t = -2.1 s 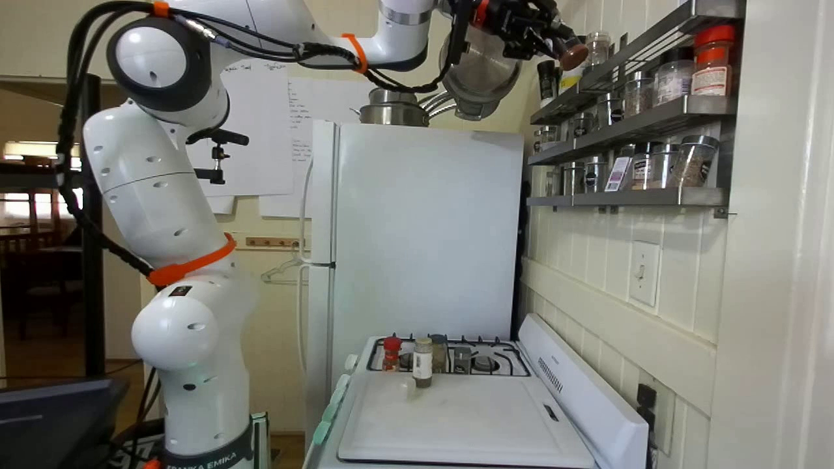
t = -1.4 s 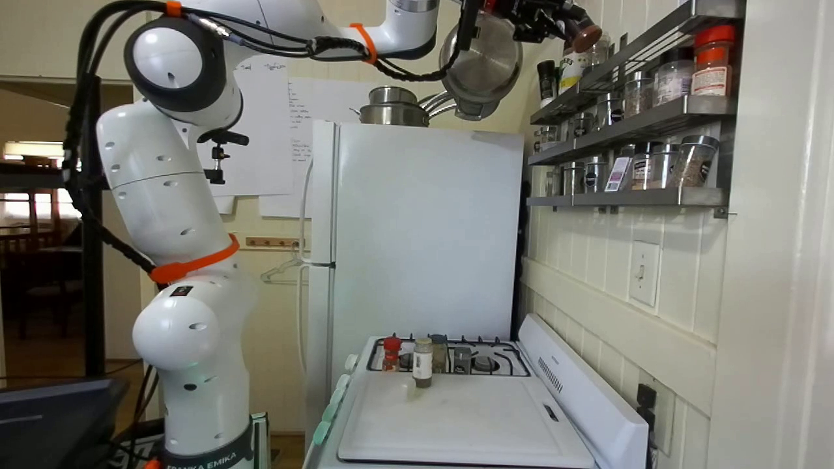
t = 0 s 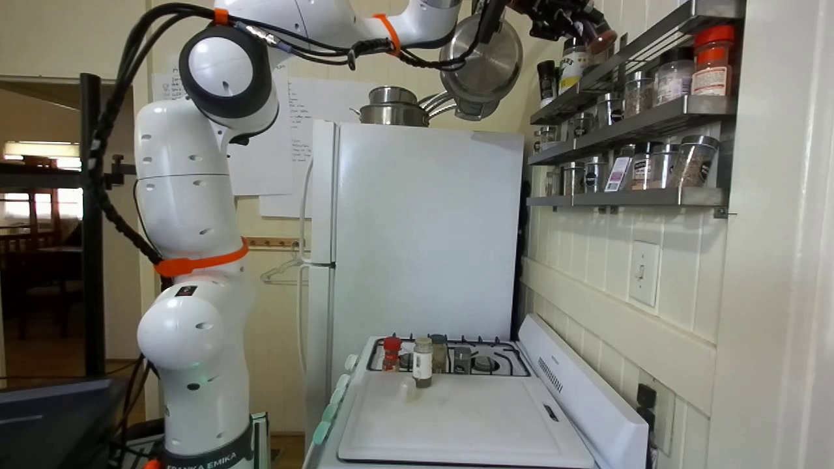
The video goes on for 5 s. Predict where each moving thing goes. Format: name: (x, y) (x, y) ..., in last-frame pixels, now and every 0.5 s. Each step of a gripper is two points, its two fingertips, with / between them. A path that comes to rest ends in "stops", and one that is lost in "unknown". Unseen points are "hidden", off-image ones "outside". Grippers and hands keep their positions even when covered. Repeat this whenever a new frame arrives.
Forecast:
spice jar with reddish-brown contents: (597, 35) (600, 35) (603, 36) (605, 35) (606, 36) (610, 33) (614, 32) (615, 31) (617, 30) stops
gripper: (603, 20)/(590, 36) (606, 19)/(593, 35) (608, 20)/(594, 35) (611, 20)/(597, 35) (612, 25)/(598, 38) (620, 22)/(606, 37) (624, 21)/(610, 35) (625, 21)/(610, 35) (624, 18)/(609, 33) (628, 17)/(613, 31) (633, 21)/(618, 34)

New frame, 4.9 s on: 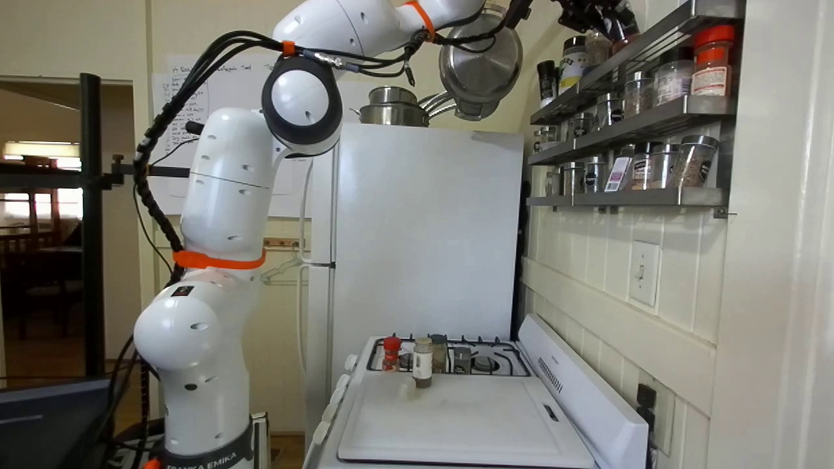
gripper: (632, 21)/(618, 34) (632, 20)/(618, 33) (630, 21)/(616, 33) (634, 19)/(620, 31) (646, 26)/(632, 39) (646, 28)/(632, 41) (650, 16)/(620, 42) (651, 10)/(619, 41) (643, 3)/(612, 35) outside/(604, 25) outside/(590, 26)

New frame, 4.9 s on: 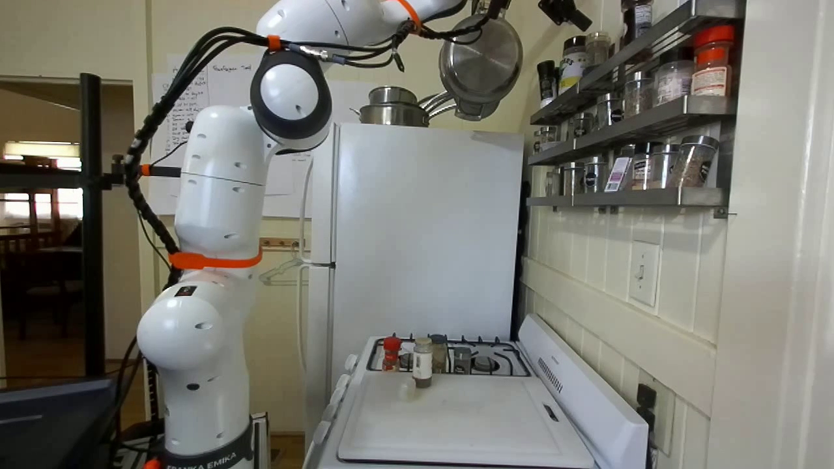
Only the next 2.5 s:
gripper: outside/(592, 25) outside/(573, 34) (572, 28)/(551, 60) (556, 67)/(535, 91) (555, 106)/(532, 119) (550, 132)/(526, 140)

